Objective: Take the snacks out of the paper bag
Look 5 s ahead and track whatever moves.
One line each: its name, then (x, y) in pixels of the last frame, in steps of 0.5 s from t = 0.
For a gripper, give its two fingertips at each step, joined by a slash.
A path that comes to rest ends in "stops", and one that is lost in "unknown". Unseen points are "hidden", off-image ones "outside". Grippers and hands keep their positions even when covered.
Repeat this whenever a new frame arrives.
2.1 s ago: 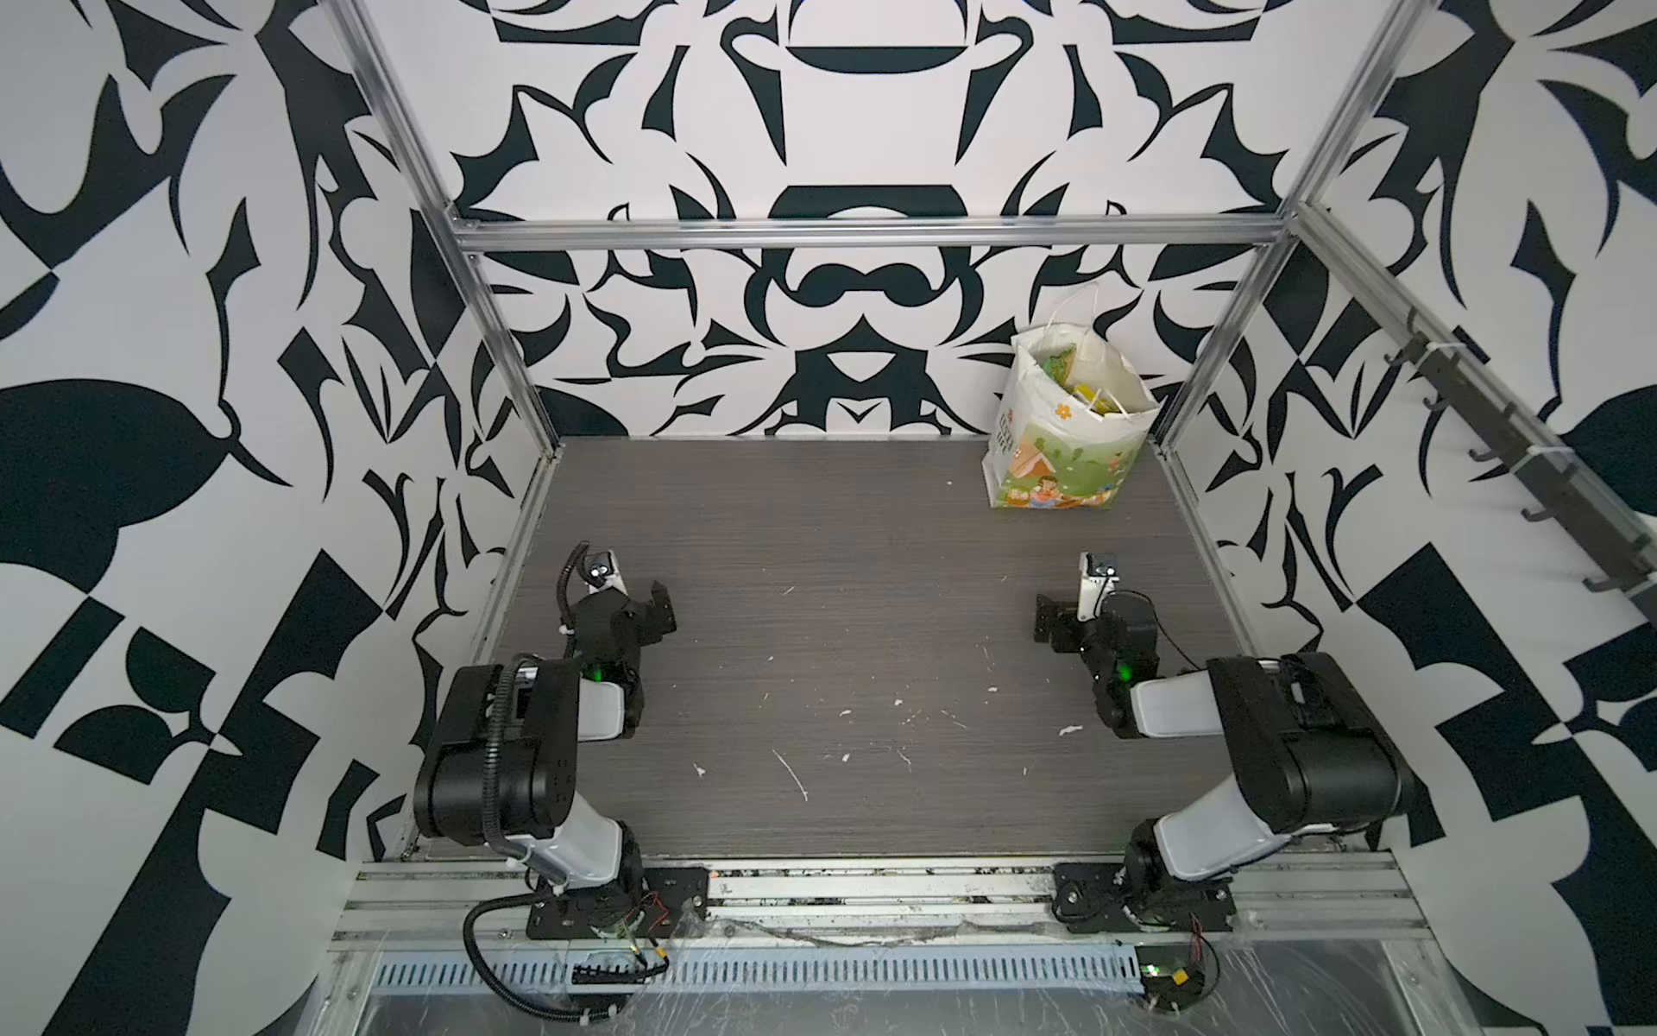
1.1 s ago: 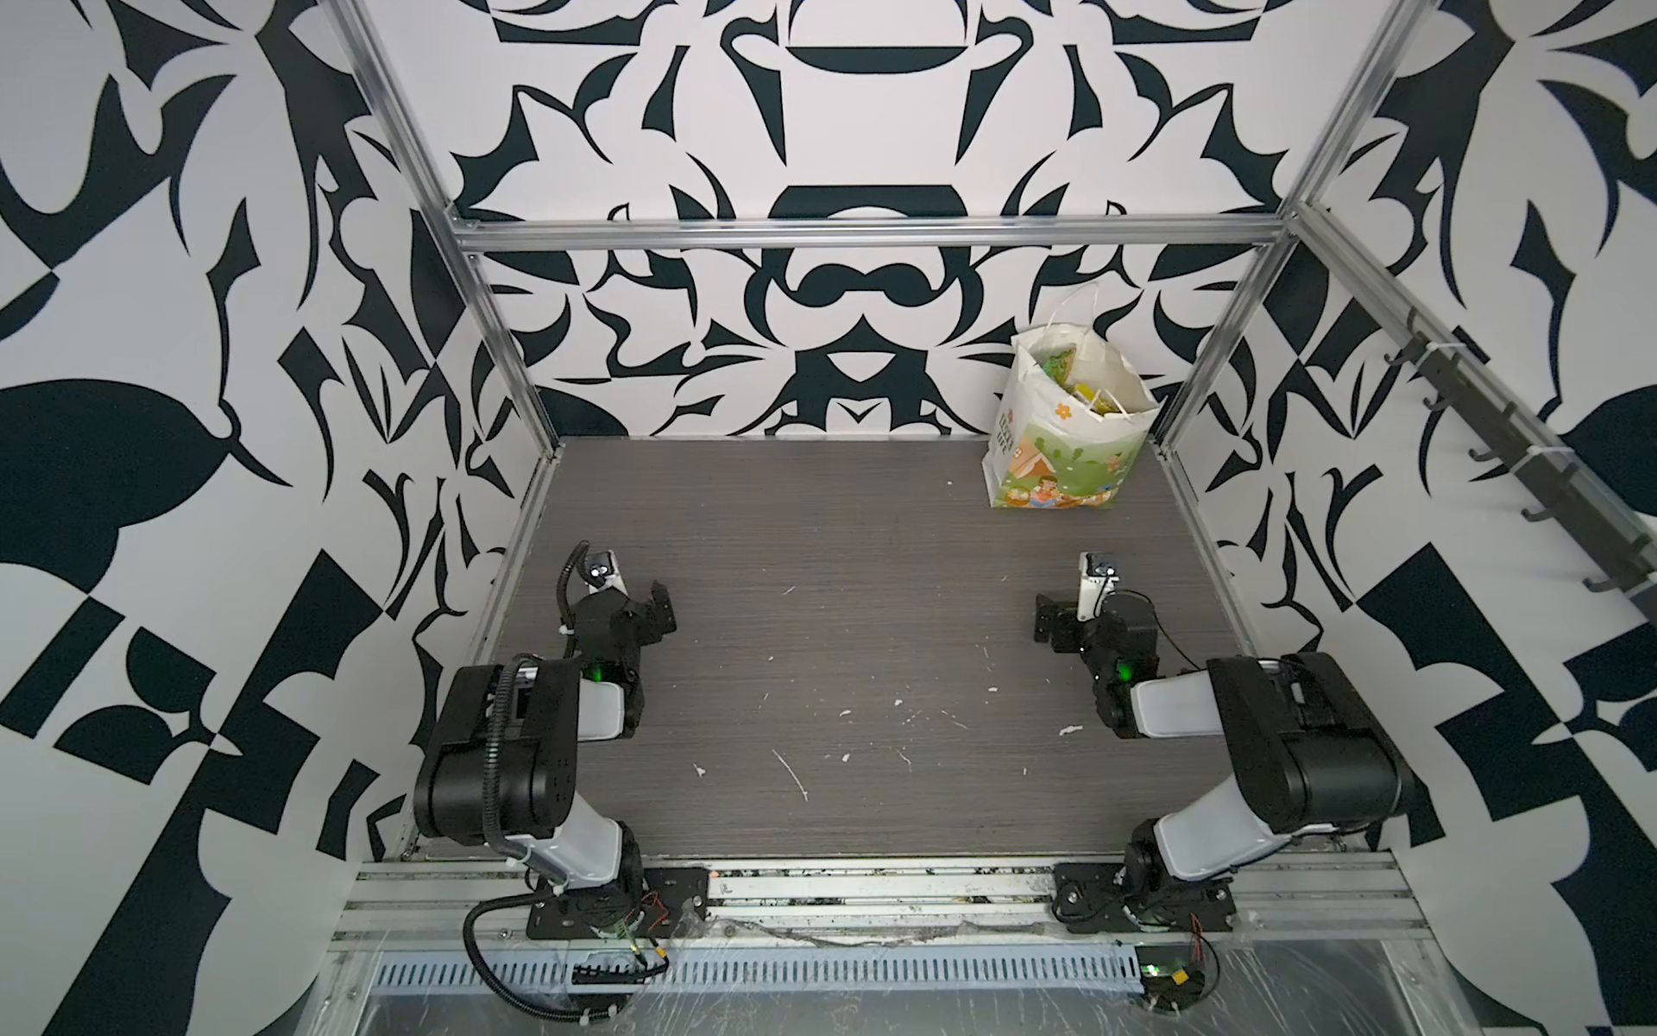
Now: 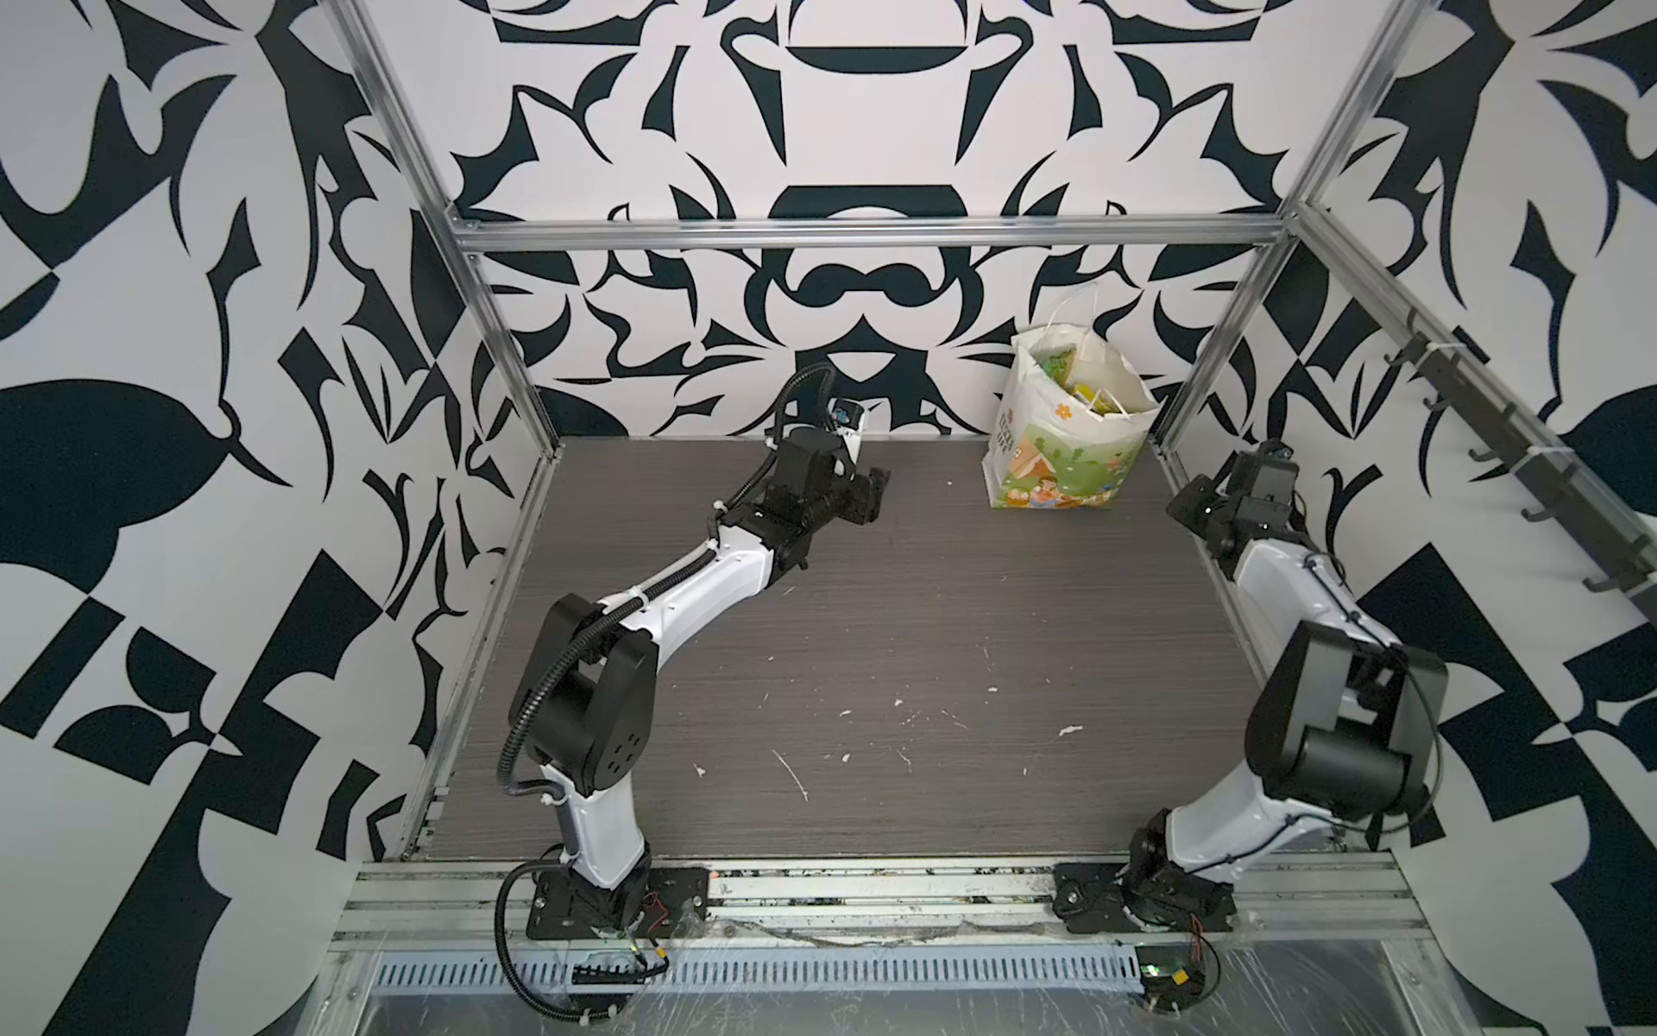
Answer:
printed white paper bag: (1067, 422) (1067, 422) (1062, 423) (1041, 426) (1019, 430) (992, 435) (941, 448) (897, 466) (878, 474) (872, 475) (851, 479)
green and orange snack packet: (1056, 376) (1056, 376) (1052, 376) (1029, 380) (1007, 383) (978, 388) (922, 401) (873, 419) (854, 427) (849, 429) (831, 435)
yellow snack packet: (1095, 404) (1095, 404) (1090, 405) (1066, 408) (1042, 412) (1012, 416) (957, 428) (917, 448) (898, 459) (890, 462) (872, 466)
robot's left gripper: (846, 459)/(886, 472) (834, 498)/(875, 509) (839, 502)/(879, 515) (862, 496)/(903, 515) (826, 496)/(872, 508) (751, 515)/(799, 514) (693, 527)/(742, 517) (670, 536)/(717, 523) (675, 539)/(721, 526) (713, 514)/(753, 506) (720, 487)/(754, 480)
robot's right gripper: (1197, 500)/(1197, 501) (1176, 457)/(1177, 458) (1135, 432)/(1136, 433) (1097, 448)/(1097, 448) (1065, 456)/(1065, 456) (1019, 456)/(1020, 457) (968, 465)/(969, 466) (931, 477)/(931, 477) (924, 508)/(924, 508) (914, 510)/(915, 510) (901, 536)/(901, 536)

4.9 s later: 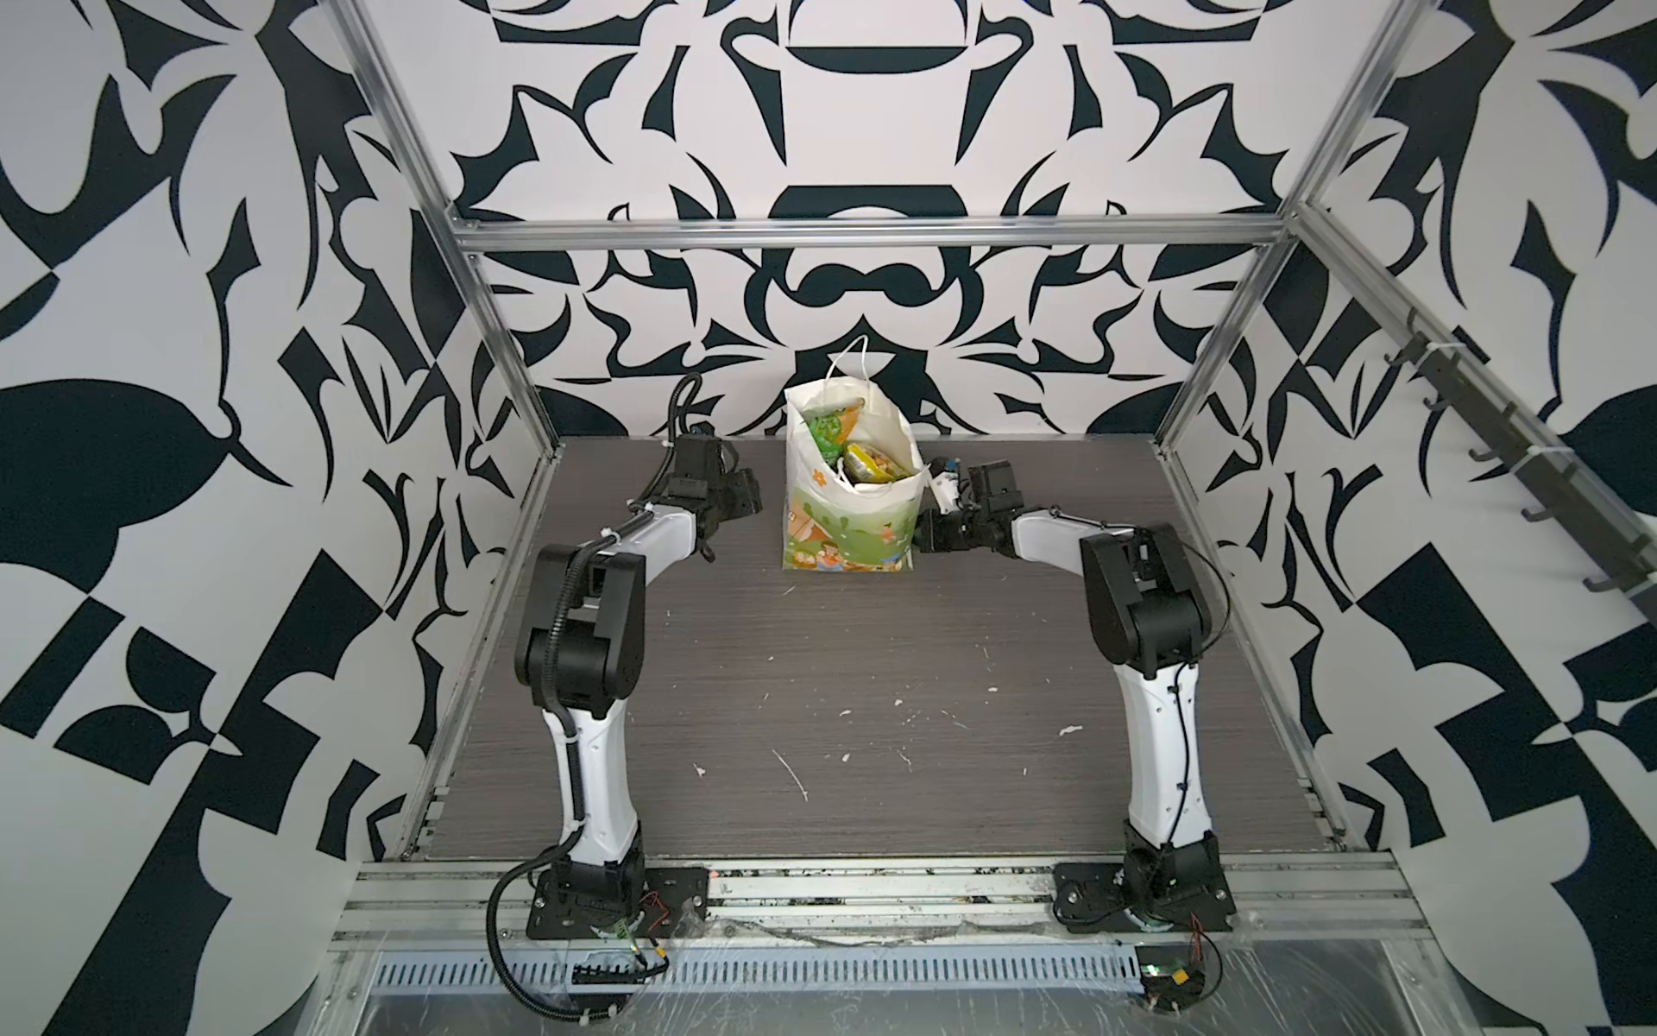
green and orange snack packet: (831, 435) (828, 435) (840, 436) (849, 438) (859, 440) (862, 440) (862, 440) (862, 440) (862, 440) (864, 426) (847, 403)
robot's left gripper: (721, 493)/(756, 485) (737, 479)/(769, 471) (768, 486)/(799, 480) (774, 511)/(806, 506) (762, 477)/(802, 476) (772, 375)/(829, 389) (828, 391)/(876, 419) (853, 398)/(892, 430) (869, 429)/(874, 433) (869, 427)/(870, 427) (866, 353)/(867, 354)
robot's right gripper: (899, 534)/(899, 534) (926, 502)/(926, 502) (969, 438)/(997, 443) (983, 383)/(1010, 391) (966, 420)/(993, 428) (918, 426)/(948, 425) (904, 435)/(930, 431) (914, 429)/(938, 426) (926, 416)/(954, 413) (948, 407)/(980, 404) (971, 422)/(1003, 419)

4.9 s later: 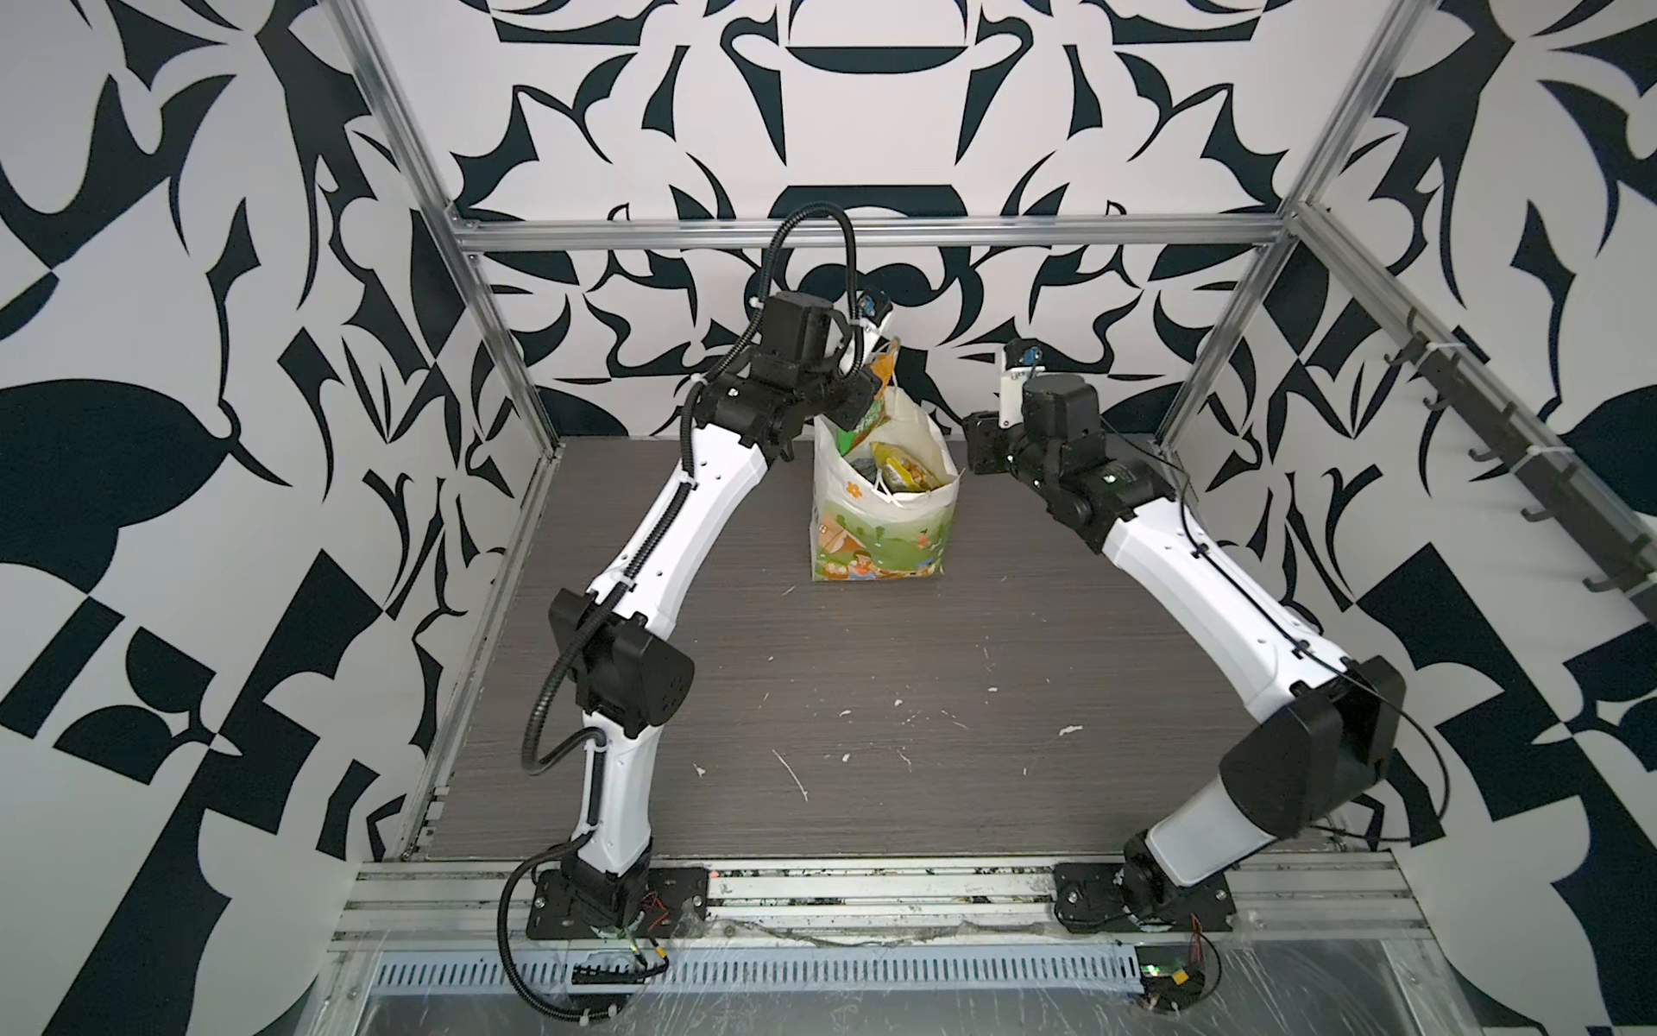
green and orange snack packet: (867, 404) (792, 400) (727, 466) (708, 524) (709, 539) (696, 549) (690, 556) stops
robot's left gripper: (869, 372)/(869, 372) (830, 361)/(830, 361) (646, 434)/(646, 434) (686, 502)/(687, 502) (680, 521)/(680, 521) (654, 538)/(664, 533) (627, 552)/(654, 539) (667, 444)/(720, 439) (723, 441)/(779, 449) (733, 451)/(787, 460) (739, 455)/(792, 465)
robot's right gripper: (963, 421)/(995, 418) (983, 445)/(1016, 442) (986, 465)/(1020, 459) (983, 471)/(1016, 466) (980, 480)/(1013, 475) (981, 479)/(1014, 474) (982, 477)/(1015, 471) (959, 401)/(998, 395) (912, 407)/(945, 400) (891, 405)/(918, 392) (895, 401)/(896, 400)

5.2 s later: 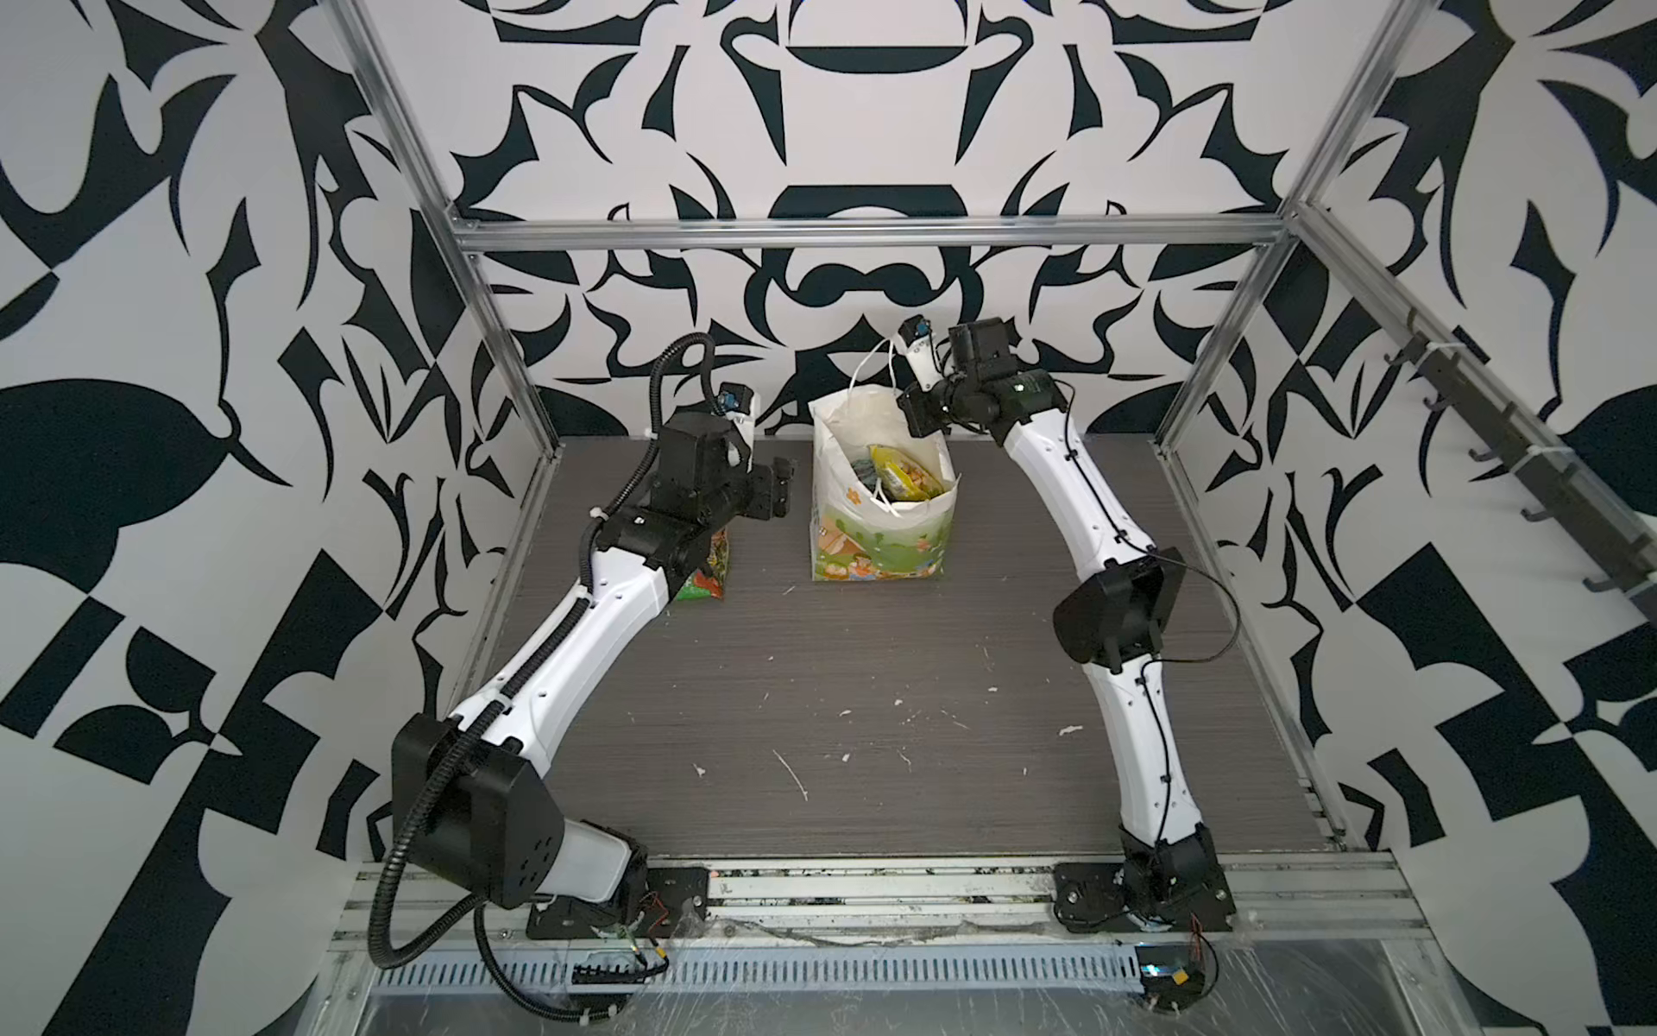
printed white paper bag: (883, 487) (883, 499) (888, 527) (892, 544) (891, 551) (894, 549) (896, 548) (898, 540) (898, 533) (896, 531) (891, 508)
yellow snack packet: (904, 477) (911, 498) (915, 523) (916, 537) (918, 544) (922, 546) (925, 546) (929, 546) (928, 546) (922, 544) (901, 521)
dark green and white snack packet: hidden (896, 541) (897, 572) (900, 587) (898, 591) (899, 591) (901, 590) (903, 586) (903, 583) (901, 583) (898, 554)
robot's left gripper: (739, 455)/(792, 465) (745, 460)/(793, 473) (810, 484)/(848, 508) (881, 540)/(912, 558) (884, 520)/(917, 531) (883, 538)/(915, 546) (889, 540)/(907, 544) (887, 539)/(912, 545) (896, 544)/(901, 546) (894, 542)/(895, 542) (884, 532)/(884, 532)
robot's right gripper: (897, 401)/(898, 401) (911, 424)/(912, 424) (926, 480)/(926, 480) (924, 477)/(925, 476) (929, 478)/(929, 478) (930, 477)/(930, 477) (930, 477)/(931, 477) (931, 477)/(932, 476) stops

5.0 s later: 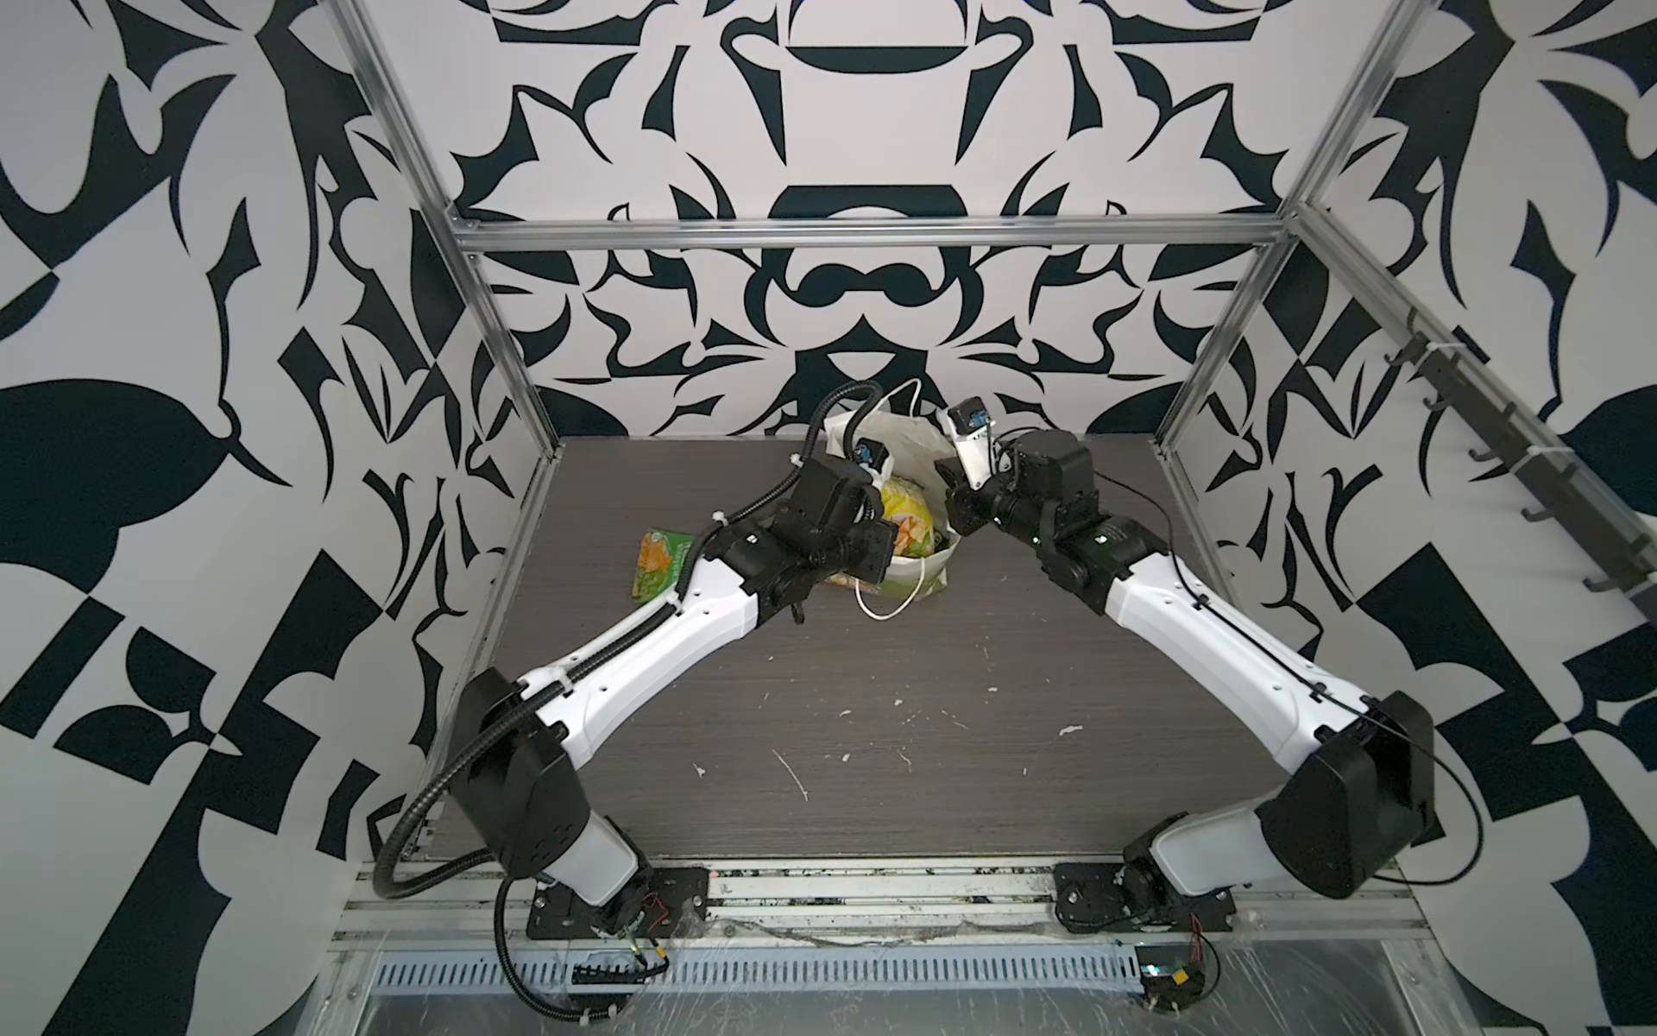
printed white paper bag: (891, 508) (888, 500) (888, 496) (888, 495) (888, 495) (888, 495) (888, 495) (888, 495) (890, 517) (893, 540) (892, 565)
yellow snack packet: (901, 521) (883, 492) (766, 482) (733, 513) (746, 549) stops
dark green and white snack packet: (898, 554) hidden (896, 518) (896, 518) (896, 518) (896, 518) (896, 518) (896, 518) (897, 540) (898, 563) (898, 583)
robot's left gripper: (884, 532)/(884, 532) (859, 509)/(859, 509) (732, 461)/(733, 461) (720, 533)/(720, 533) (735, 554)/(736, 554) (738, 559)/(739, 559) (732, 573)/(733, 573) (695, 574)/(721, 573) (670, 518)/(704, 514) (677, 516)/(713, 513) (775, 549)/(804, 561)
robot's right gripper: (937, 466)/(938, 465) (938, 465)/(939, 464) (938, 465)/(939, 464) (954, 433)/(955, 432) (996, 413)/(1009, 412) (956, 404)/(980, 406) (921, 420)/(949, 417) (926, 420)/(932, 419) (923, 425)/(924, 424) (928, 477)/(928, 476) (929, 524)/(930, 523)

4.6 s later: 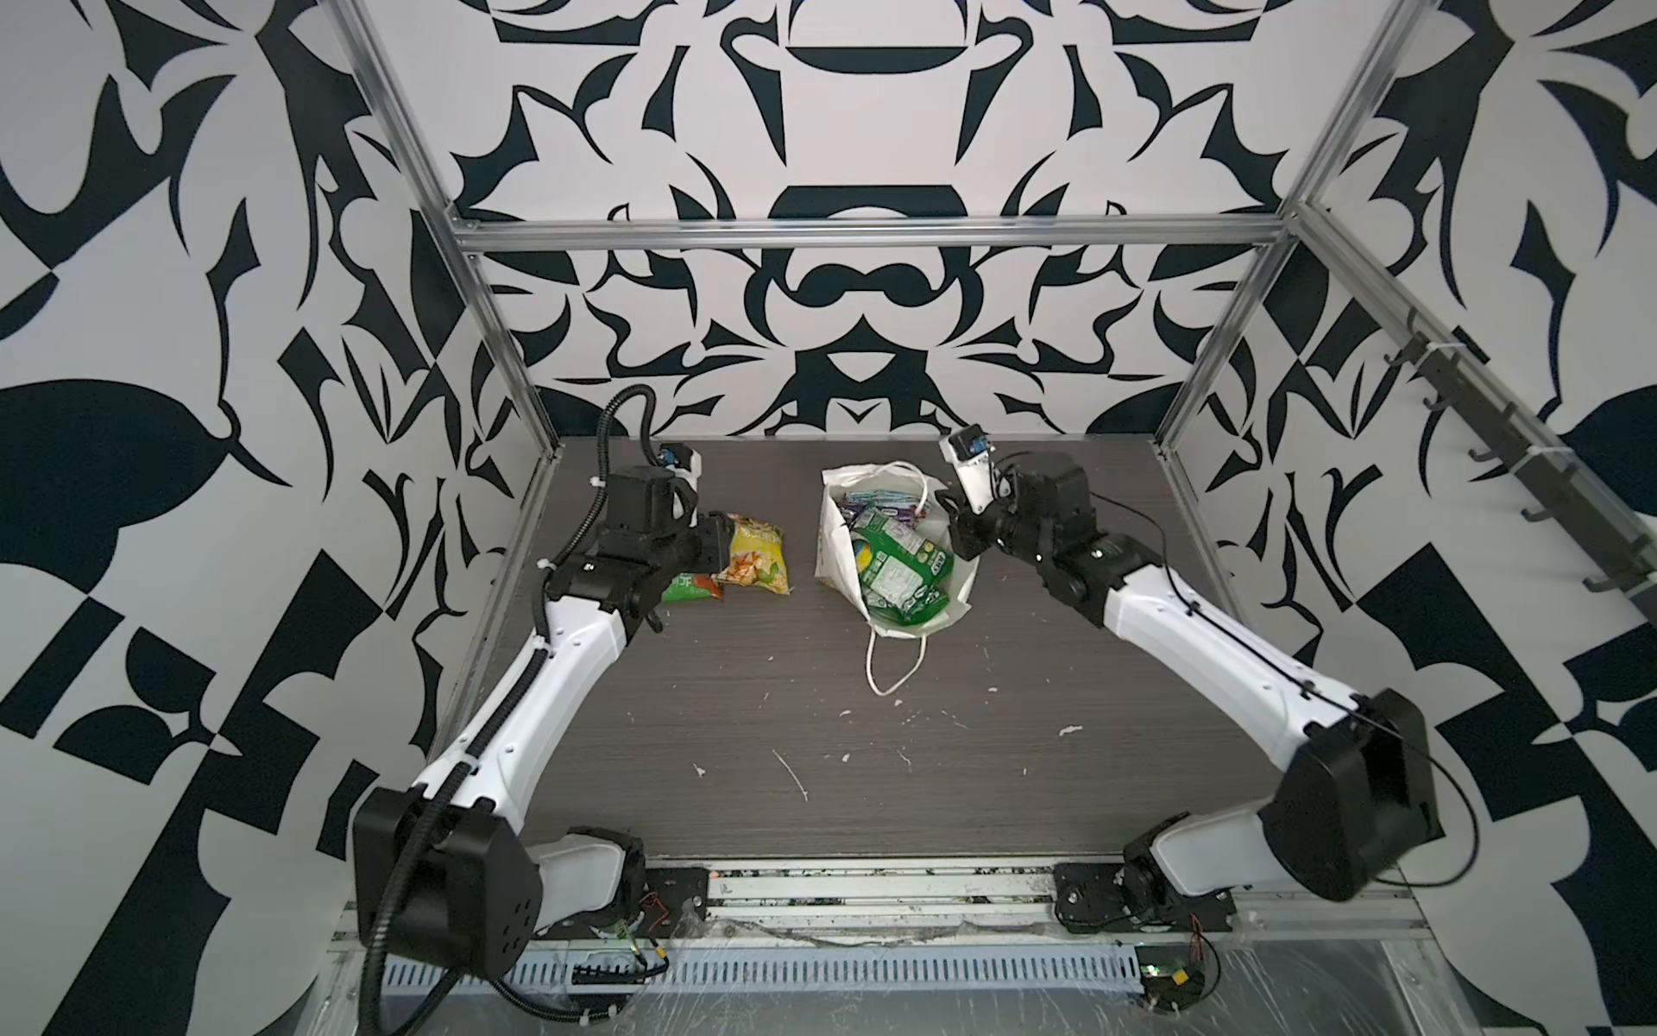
printed white paper bag: (893, 546) (892, 572) (891, 593) (892, 595) (891, 597) (889, 589) (885, 579) (881, 572) stops
dark green and white snack packet: (898, 570) (898, 589) (899, 604) (901, 608) (903, 610) (899, 599) (894, 587) (893, 580) stops
robot's left gripper: (699, 525)/(734, 526) (799, 569)/(826, 584) (845, 583)/(871, 602) (872, 593)/(887, 603) (886, 596)/(900, 603) (824, 594)/(837, 597) (831, 590)/(857, 594) (847, 594)/(875, 592) (849, 597)/(877, 594) (873, 593)/(873, 593) (868, 583)/(868, 583)
robot's right gripper: (938, 496)/(938, 495) (930, 523)/(931, 523) (937, 535)/(938, 535) (935, 541)/(936, 540) (946, 535)/(947, 535) stops

